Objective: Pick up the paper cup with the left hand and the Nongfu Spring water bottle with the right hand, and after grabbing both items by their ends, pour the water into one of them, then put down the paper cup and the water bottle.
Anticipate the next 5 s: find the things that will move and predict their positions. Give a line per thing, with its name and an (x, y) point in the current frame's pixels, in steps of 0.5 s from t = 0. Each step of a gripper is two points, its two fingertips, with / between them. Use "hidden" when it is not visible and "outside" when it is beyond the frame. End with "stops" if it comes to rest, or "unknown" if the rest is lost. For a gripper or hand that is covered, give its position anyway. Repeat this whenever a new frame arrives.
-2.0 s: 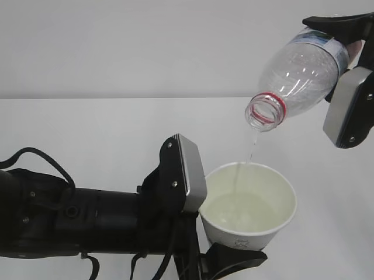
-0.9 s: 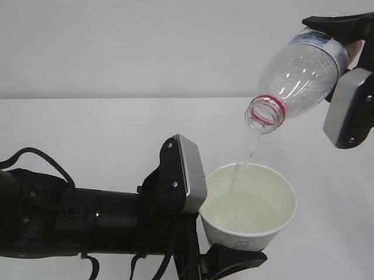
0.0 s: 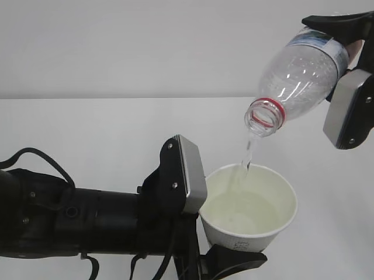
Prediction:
clear plastic water bottle: (306, 73) (307, 71) (311, 57) (320, 42) (329, 27) (334, 17) (343, 11) (359, 14) (370, 60) (370, 88) (366, 105)
robot's right gripper: (299, 58)/(306, 23) (298, 59)/(307, 23) (296, 60)/(310, 23) (294, 59)/(313, 24) (292, 57)/(314, 25) (291, 52)/(315, 23) (302, 47)/(329, 25) (318, 49)/(347, 34) (344, 85)/(373, 76) (352, 106)/outside (346, 120)/outside

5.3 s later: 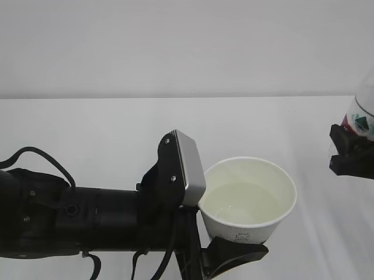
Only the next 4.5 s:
white paper cup: (243, 214) (243, 215) (234, 187) (214, 154) (172, 121) (132, 100) (94, 86) (62, 79) (50, 87) (48, 91)
clear plastic water bottle: (363, 116) (357, 111) (356, 107) (356, 107) (356, 107) (355, 110) (352, 117) (351, 118) (349, 118) (348, 119)
robot's left gripper: (245, 204)/(263, 247) (244, 204)/(261, 247) (232, 179)/(253, 213) (212, 152)/(235, 178) (171, 121)/(194, 139) (132, 105)/(156, 116) (94, 94)/(119, 102) (60, 87)/(86, 90) (52, 98)/(79, 100) (50, 104)/(76, 106)
robot's right gripper: (334, 133)/(362, 129) (319, 139)/(345, 135) (320, 135)/(346, 131) (321, 135)/(346, 131) (321, 135)/(346, 131) (321, 135)/(347, 131) (316, 148)/(341, 144) (315, 149)/(340, 145) (311, 150)/(335, 145) (310, 150)/(334, 145)

